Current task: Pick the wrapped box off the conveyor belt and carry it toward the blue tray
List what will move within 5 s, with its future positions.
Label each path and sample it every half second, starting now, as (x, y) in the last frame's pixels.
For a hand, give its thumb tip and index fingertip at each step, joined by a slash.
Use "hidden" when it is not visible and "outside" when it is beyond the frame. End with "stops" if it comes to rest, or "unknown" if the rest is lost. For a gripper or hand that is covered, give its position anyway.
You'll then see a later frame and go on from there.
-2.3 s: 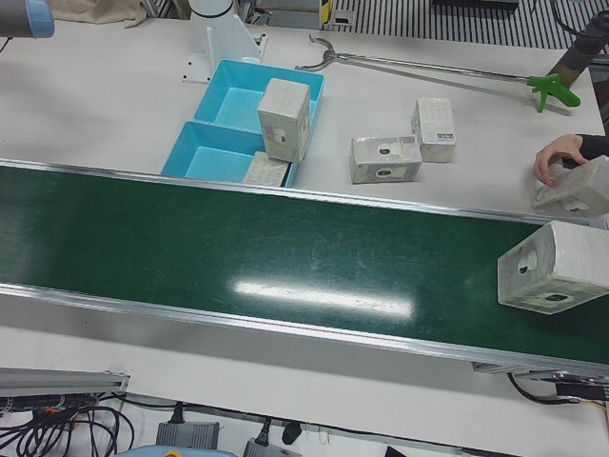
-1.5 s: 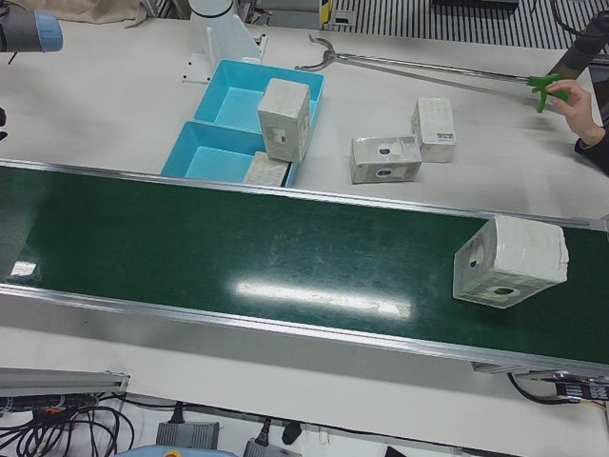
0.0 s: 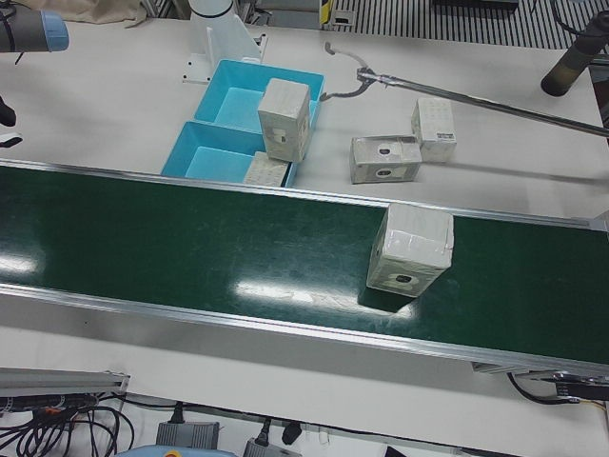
large wrapped white box: (410, 249) (377, 246) (346, 242) (319, 239) (290, 236) (254, 232) (219, 228) (191, 225) (161, 221) (130, 218) (99, 214)
medium wrapped white box: (285, 119) (292, 118) (325, 120) (393, 125) (443, 130) (434, 135) (428, 140) (429, 142) (437, 149) (451, 161) (464, 171)
small wrapped box with camera pictures: (385, 160) (385, 160) (385, 160) (385, 160) (385, 160) (385, 160) (386, 163) (389, 173) (391, 179) hidden hidden
small white box with barcode: (434, 129) (434, 129) (434, 129) (434, 129) (434, 129) (434, 129) (436, 136) (447, 160) (460, 177) (476, 184) (491, 190)
reacher tool with green handle: (497, 108) (483, 127) (499, 136) (555, 130) (582, 121) (515, 100) (472, 89) (504, 108) (518, 124) (512, 135) (508, 142)
left robot hand: (21, 139)/(0, 195) outside outside outside outside outside (28, 140)/(0, 198) (28, 146)/(0, 202) (30, 150)/(0, 206) (33, 151)/(0, 208) (35, 153)/(0, 210)

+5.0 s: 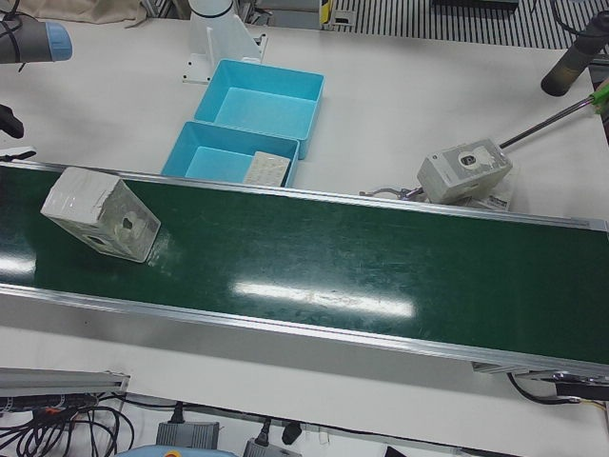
large wrapped white box: (101, 214) (73, 210) (52, 207) (34, 204) (34, 184) (61, 141) (88, 101) (144, 99) (192, 96) (217, 86) (240, 78)
reacher tool with green handle: (506, 145) (522, 118) (508, 105) (486, 96) (474, 91) stops
left robot hand: (35, 152)/(0, 209) (38, 160)/(2, 211) (36, 164)/(11, 219) (34, 167)/(21, 229) (39, 154)/(37, 216) (51, 118)/(61, 171) (66, 84)/(87, 128) (129, 86)/(148, 129) (180, 86)/(199, 126) (199, 78)/(220, 110) (217, 70)/(240, 95)

